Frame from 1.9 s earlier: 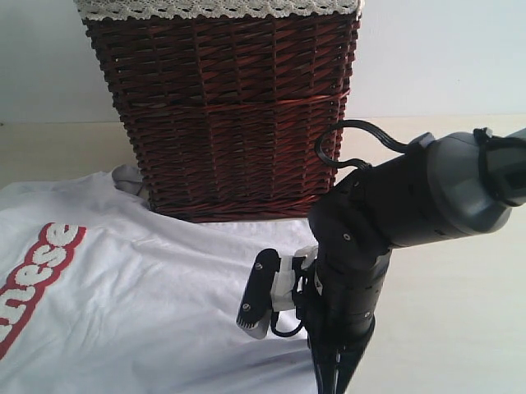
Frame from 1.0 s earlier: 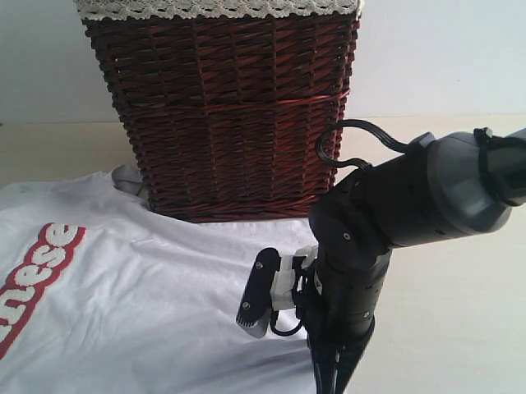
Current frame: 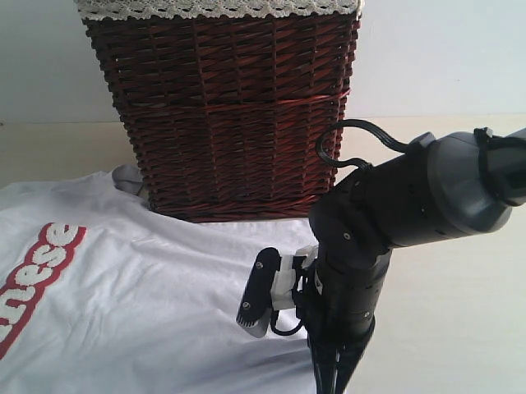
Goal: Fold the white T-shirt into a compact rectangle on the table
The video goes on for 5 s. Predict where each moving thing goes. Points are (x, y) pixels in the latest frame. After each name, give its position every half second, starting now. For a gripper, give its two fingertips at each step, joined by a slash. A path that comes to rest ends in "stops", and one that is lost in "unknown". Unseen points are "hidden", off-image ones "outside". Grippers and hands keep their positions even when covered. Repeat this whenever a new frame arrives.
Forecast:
robot's right gripper: (331, 367)/(331, 364) (330, 367)/(330, 364) (330, 367)/(330, 364) (330, 367)/(330, 364) (323, 365)/(323, 362) (301, 347)/(302, 344) (288, 333)/(289, 330) (308, 344)/(309, 341) (309, 323)/(310, 321) stops

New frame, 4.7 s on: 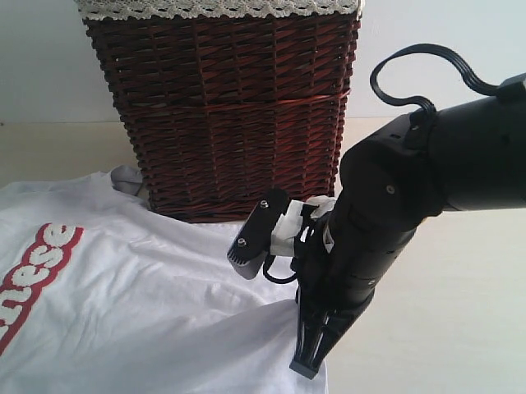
white T-shirt with red lettering: (136, 297) (136, 297) (136, 297) (136, 297) (135, 297) (134, 297) (151, 279) (217, 204) (239, 183) (251, 221) (263, 259)
robot's right gripper: (311, 325)/(312, 322) (311, 325)/(312, 322) (311, 325)/(312, 322) (311, 325)/(312, 322) (311, 324)/(312, 322) (302, 314)/(303, 312) (336, 251)/(337, 248) (471, 144)/(472, 140) outside outside outside

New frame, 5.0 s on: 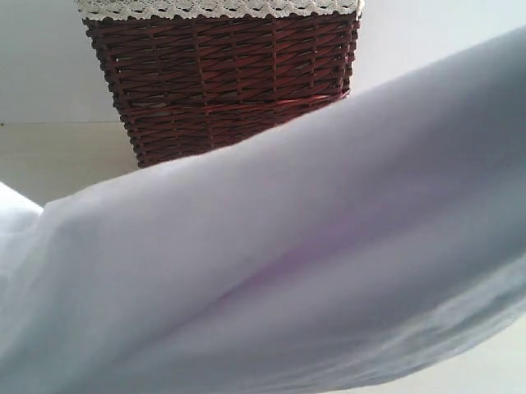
white T-shirt with red lettering: (263, 259) (235, 273) (207, 288) (184, 301) (179, 305) (179, 305) (179, 301) (177, 297) (177, 295) (181, 291) (188, 285)
robot's left gripper: outside outside outside outside (20, 256)/(21, 257) (42, 259)/(43, 260) (46, 254)/(47, 254) (45, 187)/(46, 187) (102, 231)/(103, 231) (28, 241)/(29, 241) (2, 208)/(3, 208)
robot's right gripper: outside outside (428, 247)/(430, 243) (389, 198)/(402, 180) (340, 271)/(341, 270) (350, 301)/(350, 301) (349, 266)/(349, 266) (363, 206)/(363, 205) (346, 244)/(346, 244) (383, 253)/(384, 253) (404, 249)/(404, 249)

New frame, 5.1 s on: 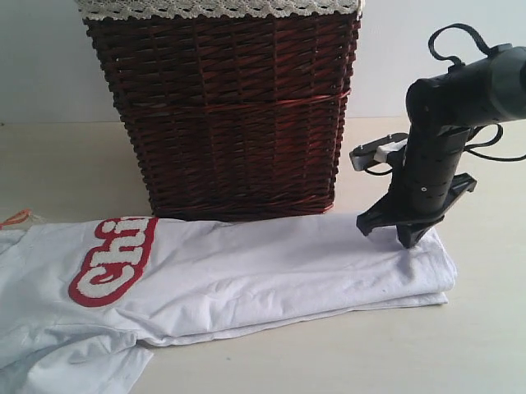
robot's left gripper: (7, 184)/(8, 183) (72, 364)/(73, 366) (69, 387)/outside outside (59, 354)/(59, 360) (65, 201)/(84, 240) (63, 262)/(84, 278) (84, 298)/(100, 306) (85, 204)/(103, 212) (27, 380)/outside (45, 351)/(73, 386)
robot's right gripper: (406, 247)/(406, 247) (397, 230)/(398, 229) (393, 232)/(393, 232) (393, 232)/(393, 232) (393, 232)/(393, 232) (395, 235)/(395, 234) (395, 235)/(395, 235) (395, 236)/(396, 236) stops

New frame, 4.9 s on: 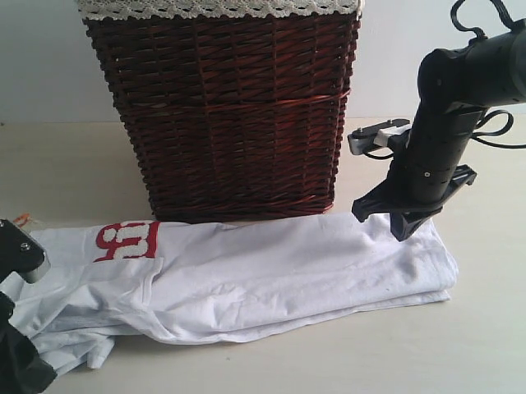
white T-shirt with red lettering: (191, 284) (191, 284) (191, 283) (196, 301) (197, 305) (197, 305) (197, 305) (200, 310) (203, 317) (207, 324) (207, 324)
robot's left gripper: (38, 346)/(66, 383) (44, 349)/(71, 386) (58, 354)/(60, 357) (34, 356)/(35, 359) (21, 382)/outside (60, 378)/outside outside outside outside outside (103, 266)/(106, 317)

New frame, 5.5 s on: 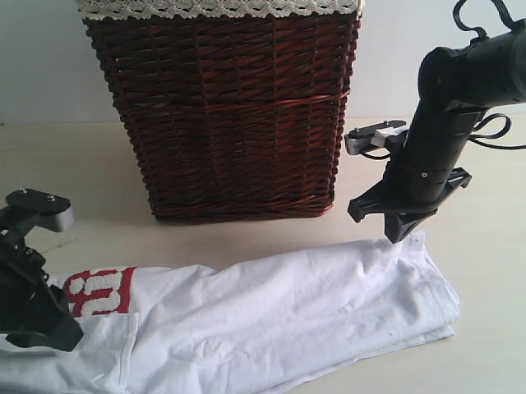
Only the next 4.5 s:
robot's left gripper: (72, 331)/(93, 345) (107, 318)/(106, 348) (109, 319)/(108, 330) (106, 317)/(105, 321) (107, 284)/(106, 288) (137, 253)/(136, 256) (147, 216)/(149, 264) (85, 339)/(86, 340) outside outside
robot's right gripper: (392, 241)/(392, 241) (391, 241)/(391, 241) (389, 241)/(389, 241) (389, 240)/(389, 240) (388, 240)/(389, 240) (388, 240)/(389, 240) (388, 240)/(389, 240) (388, 241)/(389, 241) (382, 242)/(382, 242) (380, 241)/(380, 241)

